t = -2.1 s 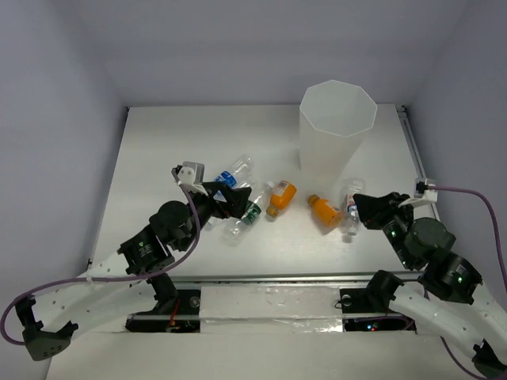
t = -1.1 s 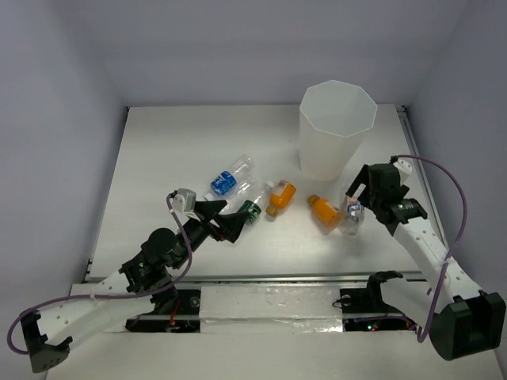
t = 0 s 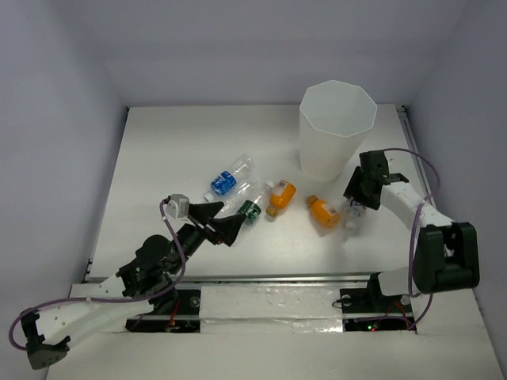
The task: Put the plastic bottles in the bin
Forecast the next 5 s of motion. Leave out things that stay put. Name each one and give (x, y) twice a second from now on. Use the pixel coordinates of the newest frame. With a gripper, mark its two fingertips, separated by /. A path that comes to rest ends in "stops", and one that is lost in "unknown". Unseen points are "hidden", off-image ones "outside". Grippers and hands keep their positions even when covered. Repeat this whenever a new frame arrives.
small clear bottle with blue-white label: (355, 207) (390, 178) (392, 108) (361, 80) (347, 93) (349, 123) hidden hidden hidden hidden hidden
orange bottle: (323, 212) (323, 212) (323, 212) (323, 212) (323, 212) (324, 211) (325, 205) (329, 198) (333, 198) (339, 197) (342, 197)
left gripper: (223, 204)/(246, 216) (242, 208)/(265, 222) (288, 202)/(307, 220) (302, 197)/(323, 213) (282, 195)/(319, 195) (288, 193)/(325, 193) (293, 192)/(330, 193) (292, 192)/(328, 196) (289, 190)/(327, 195) (300, 182)/(338, 184) (311, 177)/(348, 179)
right gripper: (345, 195)/(364, 203) (375, 174)/(389, 193) (375, 106)/(384, 130) (347, 79)/(356, 100) (330, 82)/(342, 103) (322, 93)/(341, 117) (318, 110)/(339, 137) (321, 127)/(342, 154) (324, 139)/(346, 166) (327, 143)/(349, 171) (327, 148)/(352, 163)

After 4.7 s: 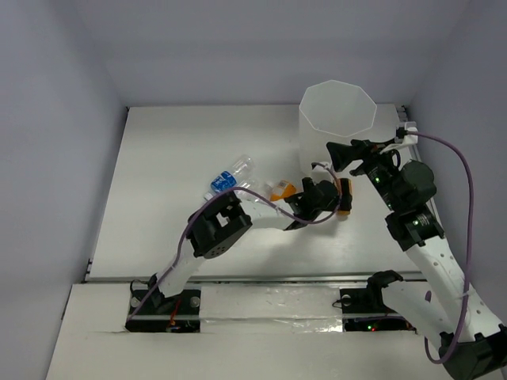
orange bottle: (343, 197) (342, 197) (338, 207) (321, 175) (311, 112) (333, 106) (347, 129) hidden hidden hidden hidden
orange bottle: (281, 197) (281, 197) (281, 197) (281, 197) (281, 197) (281, 197) (281, 197) (280, 197) (281, 198) (291, 193) (318, 168)
left gripper: (307, 178)/(345, 179) (315, 176)/(351, 179) (314, 184)/(347, 191) (303, 166)/(334, 173) (298, 114)/(326, 119) (322, 99)/(351, 104) (323, 95)/(357, 102) (277, 135)/(303, 140) (240, 168)/(276, 172) (222, 187)/(264, 192) (228, 186)/(269, 193)
right gripper: (327, 144)/(351, 173) (328, 151)/(353, 154) (337, 155)/(357, 150) (366, 159)/(379, 157) (335, 178)/(350, 204) (312, 191)/(332, 211) (288, 202)/(311, 218) (278, 194)/(297, 210) (278, 192)/(294, 208) (285, 185)/(301, 203) (312, 162)/(324, 184)

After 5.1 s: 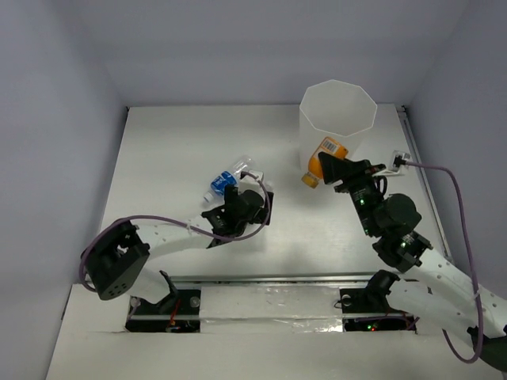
orange bottle: (325, 161) (365, 104) (339, 114) (341, 129) (344, 133) stops
clear bottle with green label: (249, 212) (249, 212) (250, 212) (254, 212) (267, 192) (293, 121) (337, 75) (340, 110) (339, 119) stops
left gripper: (230, 185)/(271, 192) (232, 187)/(273, 196) (235, 188)/(276, 198) (245, 190)/(276, 199) (261, 181)/(281, 192) (282, 119)/(307, 126) (326, 69)/(350, 76) (335, 82)/(365, 88) (295, 109)/(321, 115) (223, 165)/(265, 172) (232, 169)/(271, 181)
right gripper: (319, 154)/(330, 179) (356, 94)/(365, 119) (330, 103)/(358, 110) (340, 118)/(358, 129) (360, 129)/(369, 162) (347, 171)/(353, 200) (333, 184)/(343, 211) (330, 185)/(341, 211) stops

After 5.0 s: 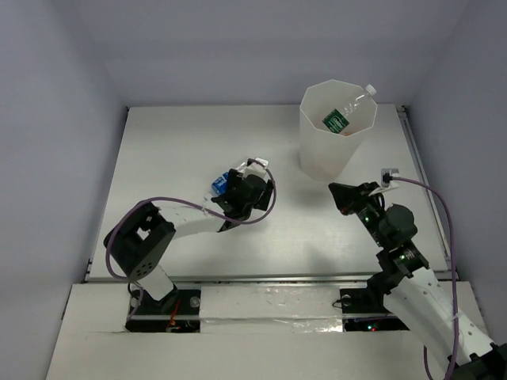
clear bottle with blue label: (229, 178) (231, 181) (234, 183) (234, 183) (234, 183) (234, 183) (235, 185) (236, 189) (246, 187) (308, 133) (338, 85)
clear unlabelled bottle: (235, 205) (239, 207) (242, 207) (239, 215) (202, 205) (192, 212) (191, 215) (193, 214) (194, 213) (201, 212) (207, 212)
left gripper: (232, 169)/(271, 181) (239, 169)/(275, 182) (242, 173)/(278, 185) (241, 189)/(263, 198) (193, 179)/(210, 180) (181, 185)/(199, 186) (181, 188)/(198, 191) (184, 186)/(201, 190) (184, 185)/(202, 189) (191, 184)/(208, 187) (198, 185)/(216, 188)
right gripper: (329, 184)/(341, 211) (319, 188)/(336, 212) (304, 191)/(327, 212) (296, 186)/(320, 208) (258, 185)/(280, 200) (234, 176)/(251, 189) (232, 178)/(250, 191) (232, 180)/(250, 191) (238, 180)/(256, 187) (302, 116)/(319, 137) (331, 76)/(350, 89)

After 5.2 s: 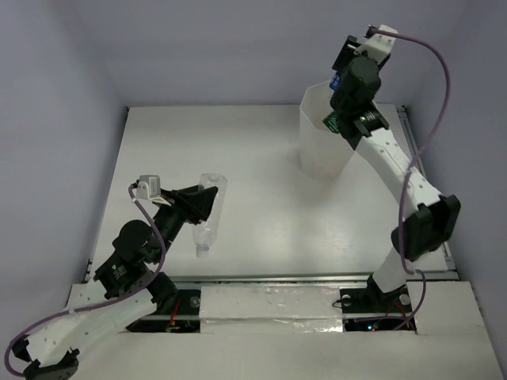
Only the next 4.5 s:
clear bottle with blue label: (342, 70) (329, 91) (324, 103) (323, 104) (323, 104) (323, 104) (321, 106) stops
clear unlabelled bottle: (209, 213) (208, 213) (218, 207) (245, 177) (293, 119) (339, 84) (349, 101) (336, 120) (333, 124) (333, 124)
left gripper: (200, 186)/(218, 188) (200, 186)/(217, 188) (209, 179)/(227, 182) (238, 148)/(256, 152) (288, 89)/(308, 96) (338, 56)/(357, 64) (350, 77)/(370, 87) (329, 89)/(356, 102) (301, 83)/(330, 98) (236, 162)/(263, 170)
right gripper: (334, 66)/(355, 73) (318, 82)/(349, 89) (316, 92)/(344, 100) (340, 100)/(350, 117) (374, 144)/(369, 173) (374, 174)/(372, 204) (371, 178)/(370, 208) (369, 177)/(369, 208) (368, 173)/(374, 208) (385, 170)/(391, 211)

